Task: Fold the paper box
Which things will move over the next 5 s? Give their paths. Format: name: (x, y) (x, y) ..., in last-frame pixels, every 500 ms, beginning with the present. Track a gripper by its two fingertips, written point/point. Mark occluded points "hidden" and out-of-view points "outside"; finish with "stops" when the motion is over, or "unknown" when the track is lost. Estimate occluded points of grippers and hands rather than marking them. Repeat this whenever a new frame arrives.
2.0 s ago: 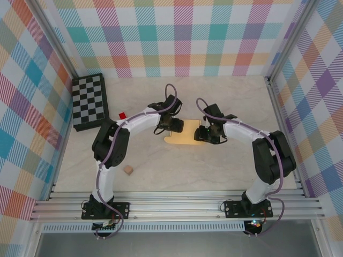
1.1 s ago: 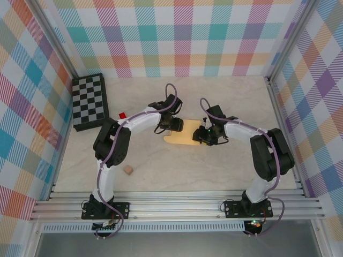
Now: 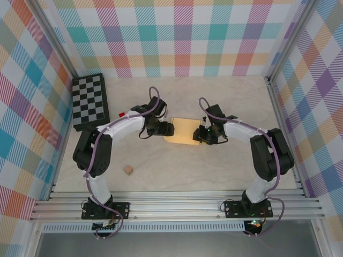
robot's left gripper: (159, 133)/(171, 134) (167, 136)/(177, 137) (167, 137)/(177, 137) (169, 140)/(175, 139) (168, 138)/(173, 138) (166, 138)/(171, 139) (169, 136)/(173, 137) (168, 136)/(172, 136) (164, 129)/(174, 130) (167, 112)/(179, 114) (167, 116)/(176, 118)

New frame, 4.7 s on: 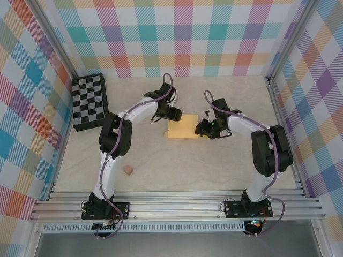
robot's right gripper: (196, 133)/(201, 135) (193, 135)/(198, 137) (192, 134)/(196, 136) (191, 135)/(196, 137) (190, 138)/(195, 140) stops

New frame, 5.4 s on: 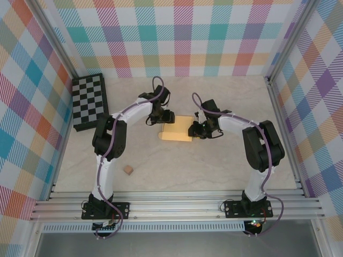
robot's left gripper: (160, 122)/(171, 122) (154, 136)/(165, 135) (163, 134)/(172, 133) (165, 132)/(170, 131) (164, 134)/(171, 132) (164, 136)/(174, 133) (162, 136)/(172, 134) (169, 137)/(179, 133) (155, 127)/(166, 124) (158, 133)/(169, 130) (162, 135)/(173, 133)

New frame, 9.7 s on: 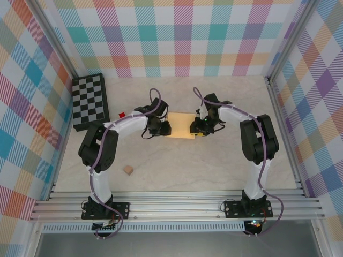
yellow paper box: (181, 125) (181, 125) (182, 124) (182, 125) (182, 131) (180, 130) (180, 130) (179, 133) stops
robot's left gripper: (165, 134)/(169, 134) (165, 134)/(169, 134) (167, 132)/(170, 132) (167, 131)/(171, 130) (170, 145)/(173, 145) (162, 128)/(173, 129) (168, 115)/(177, 117) (167, 122)/(175, 123) (166, 124)/(174, 124) (166, 125)/(173, 125) (164, 126)/(172, 125)
robot's right gripper: (191, 133)/(195, 135) (191, 132)/(195, 133) (193, 131)/(196, 132) (194, 128)/(197, 129) (195, 140)/(198, 141) (196, 135)/(201, 136) (196, 133)/(201, 134) (192, 136)/(197, 137) stops

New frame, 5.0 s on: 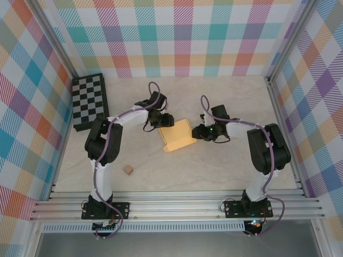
yellow paper box: (177, 135) (177, 136) (177, 136) (177, 136) (177, 135) (175, 132) (172, 132) (169, 133) (169, 133) (170, 134) (171, 140)
robot's left gripper: (164, 126)/(172, 125) (164, 126)/(171, 125) (163, 126)/(171, 124) (163, 126)/(171, 125) (163, 126)/(170, 124) (158, 130)/(166, 125) (151, 139)/(159, 134) (145, 128)/(154, 124) (149, 149)/(156, 146) (154, 155)/(159, 153) (148, 145)/(153, 142)
robot's right gripper: (191, 136)/(195, 137) (192, 139)/(195, 140) (192, 140)/(195, 141) (193, 141)/(196, 142) (196, 141)/(200, 143) (182, 148)/(188, 146) (178, 148)/(185, 143) (191, 122)/(199, 117) (174, 99)/(181, 98) (170, 111)/(176, 114) (178, 124)/(184, 127)

